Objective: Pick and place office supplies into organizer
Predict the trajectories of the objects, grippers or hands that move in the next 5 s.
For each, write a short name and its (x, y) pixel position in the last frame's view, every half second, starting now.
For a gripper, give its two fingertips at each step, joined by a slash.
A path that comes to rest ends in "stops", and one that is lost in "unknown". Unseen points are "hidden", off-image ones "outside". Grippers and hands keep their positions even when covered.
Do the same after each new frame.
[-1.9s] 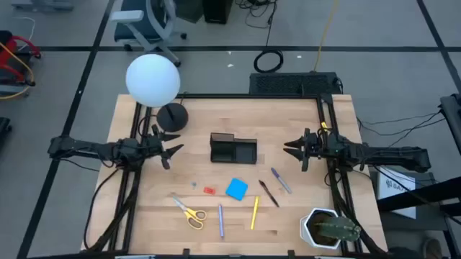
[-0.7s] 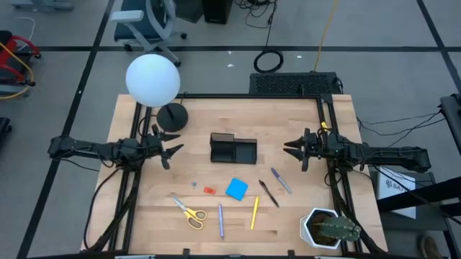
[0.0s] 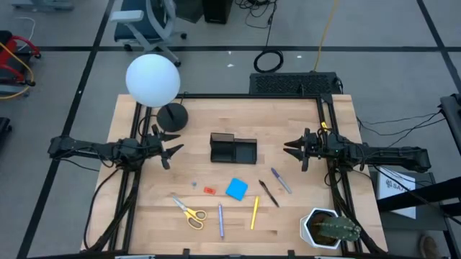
robot's left gripper: (181, 136)/(184, 145) (181, 136)/(184, 145) (181, 136)/(184, 145) (181, 136)/(184, 145) (181, 136)/(184, 144) (180, 134)/(183, 142) (178, 130)/(181, 138) (170, 121)/(173, 131) (169, 103)/(172, 114) (164, 81)/(172, 89) (165, 81)/(173, 89)
robot's right gripper: (283, 150)/(284, 147) (283, 150)/(284, 147) (283, 150)/(284, 147) (283, 150)/(284, 147) (283, 150)/(284, 146) (284, 147)/(284, 143) (286, 142)/(286, 138) (293, 135)/(293, 131) (296, 131)/(296, 126) (284, 130)/(284, 124) (277, 121)/(280, 116)

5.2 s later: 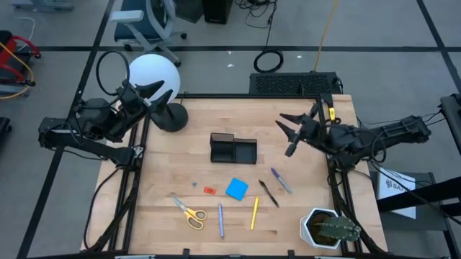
robot's right gripper: (277, 119)/(280, 114) (284, 123)/(287, 118) (277, 129)/(280, 125) (285, 146)/(288, 142) (282, 155)/(285, 152) (284, 168)/(288, 164) (281, 175)/(283, 172) (280, 180)/(283, 177) (281, 185)/(283, 182) stops

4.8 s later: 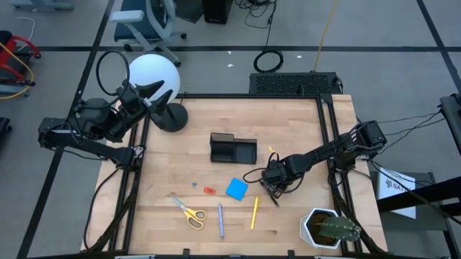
gray marker with blue cap: hidden hidden hidden (267, 178) (247, 171) (234, 157) (231, 148) (233, 138) (234, 129) (231, 127) (230, 130)
robot's right gripper: (279, 184)/(281, 181) (279, 182)/(280, 182) (279, 183)/(279, 182) (267, 179)/(267, 179) (246, 173)/(246, 173) (233, 157)/(233, 156) (228, 147)/(228, 146) (232, 130)/(232, 130) (231, 129)/(231, 129) stops

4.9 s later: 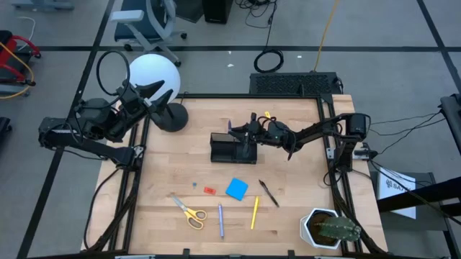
gray marker with blue cap: (230, 129) (230, 130) (228, 142) (225, 143) stops
robot's right gripper: (228, 130)/(228, 129) (228, 133)/(228, 130) (227, 134)/(228, 130) (228, 134)/(229, 129) (230, 139)/(232, 134) (234, 152)/(235, 147) (255, 168)/(257, 164) (269, 185)/(271, 182) (262, 186)/(264, 184) (263, 189)/(266, 186) (267, 189)/(270, 187)

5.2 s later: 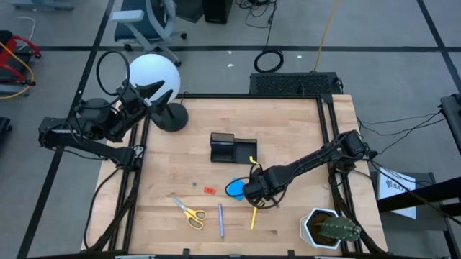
black pen: (269, 194) (269, 194) (268, 194) hidden hidden hidden (238, 170) (232, 159) (228, 142) (228, 135) (225, 135)
robot's right gripper: (268, 191)/(270, 189) (269, 194)/(271, 192) (270, 199)/(272, 196) (271, 199)/(272, 197) (271, 198)/(271, 198) (264, 192)/(264, 192) (245, 176)/(245, 176) (229, 158)/(230, 158) (227, 140)/(227, 140) (226, 133)/(226, 133) (225, 134)/(225, 134)

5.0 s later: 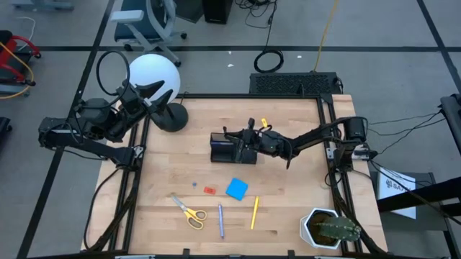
robot's right gripper: (225, 134)/(225, 134) (224, 135)/(225, 132) (224, 135)/(225, 132) (225, 140)/(226, 136) (235, 158)/(235, 154) (249, 172)/(248, 168) (259, 181)/(256, 178) (259, 191)/(256, 189) (260, 200)/(256, 198) (259, 207)/(255, 206) (258, 214)/(254, 213)

